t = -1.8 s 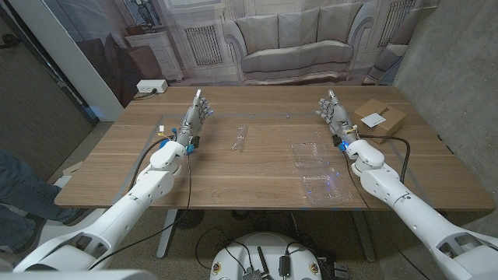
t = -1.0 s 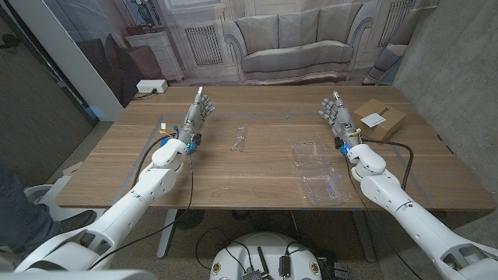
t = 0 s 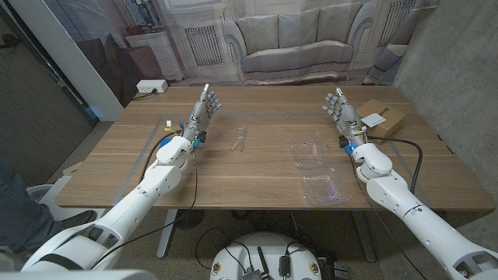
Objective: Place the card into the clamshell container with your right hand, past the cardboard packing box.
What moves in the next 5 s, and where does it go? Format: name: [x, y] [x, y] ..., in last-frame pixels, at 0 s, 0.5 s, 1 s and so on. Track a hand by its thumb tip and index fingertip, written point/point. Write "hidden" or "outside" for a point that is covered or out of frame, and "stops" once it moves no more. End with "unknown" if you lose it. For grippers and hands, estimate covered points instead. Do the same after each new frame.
right robot hand: [338, 89]/[328, 95] [339, 89]/[330, 94] [342, 90]/[335, 93] [347, 91]/[340, 93] [353, 94]/[348, 95] [359, 96]/[355, 97] [364, 100]/[362, 99] [367, 104]/[369, 100] [368, 107]/[375, 100] [369, 109]/[378, 100] [370, 112]/[381, 102]

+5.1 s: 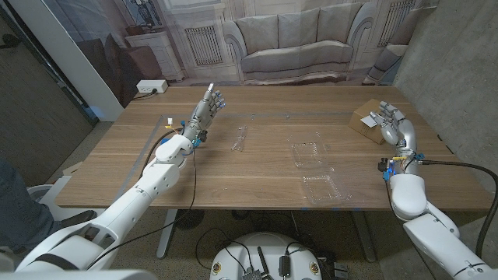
right robot hand: [370, 113]/[381, 102] [367, 114]/[379, 102] [363, 116]/[376, 101] [363, 117]/[375, 103] [362, 119]/[375, 104] [362, 120]/[373, 106] [362, 121]/[370, 107] [363, 125]/[370, 111] [364, 126]/[371, 113] stops

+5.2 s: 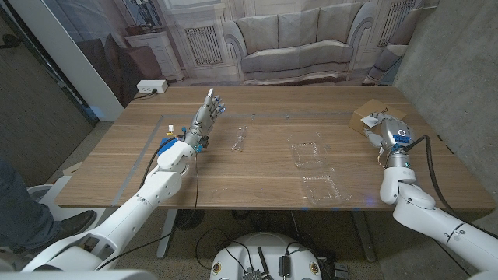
right robot hand: [364, 129]/[371, 114] [365, 129]/[371, 114] [366, 129]/[370, 116] [367, 130]/[371, 118] [368, 131]/[372, 118] [368, 129]/[372, 118] [368, 127]/[371, 117] [369, 123]/[370, 117] [368, 119]/[370, 115] [369, 117]/[370, 113] [369, 114]/[370, 112]

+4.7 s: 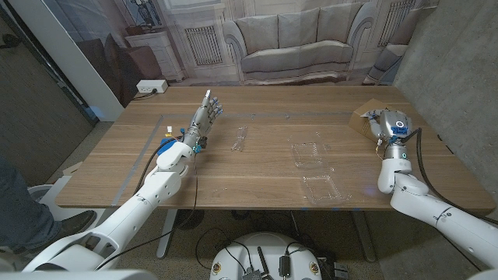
small white card: [371, 114] [371, 112] [371, 110] [372, 108] [372, 108] [374, 107] [375, 107] [372, 107] [364, 106] [356, 105] [349, 104]
right robot hand: [369, 116]/[370, 113] [369, 113]/[370, 111] [369, 111]/[370, 108] [370, 109]/[370, 107] [371, 109]/[370, 107] [372, 109]/[372, 106] [374, 109]/[374, 106] [373, 109]/[371, 105] [366, 108]/[364, 104] [360, 107]/[357, 103] [353, 105]/[349, 101]

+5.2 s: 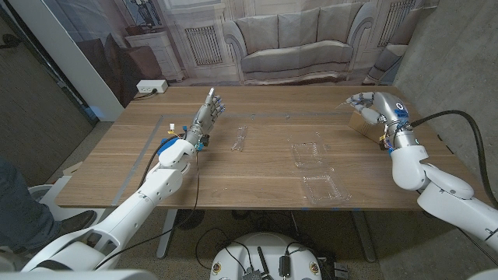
small white card: [345, 103] [339, 105] [333, 107] [328, 111] [326, 115] [325, 119] [323, 122] [320, 128] [317, 133] [315, 138] [313, 142]
right robot hand: [351, 104]/[346, 101] [345, 105]/[340, 102] [339, 107]/[335, 104] [334, 110]/[330, 107] [331, 114]/[327, 111] [331, 117]/[326, 115] [329, 122]/[324, 119] [327, 127]/[321, 124] [324, 133]/[319, 130] [322, 138]/[317, 135] [320, 142]/[314, 138]

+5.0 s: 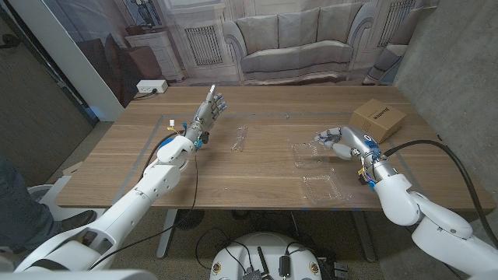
small white card: [313, 142] [311, 145] [313, 150] [311, 152] [311, 153] [312, 154] [313, 156] stops
right robot hand: [320, 142]/[314, 138] [318, 145]/[313, 142] [320, 149]/[314, 146] [318, 152]/[313, 149] [318, 152]/[313, 149] [319, 153]/[314, 150] [320, 155]/[315, 152] [321, 157]/[316, 154] [321, 158]/[316, 155] [319, 160]/[315, 154] [318, 161]/[313, 151]

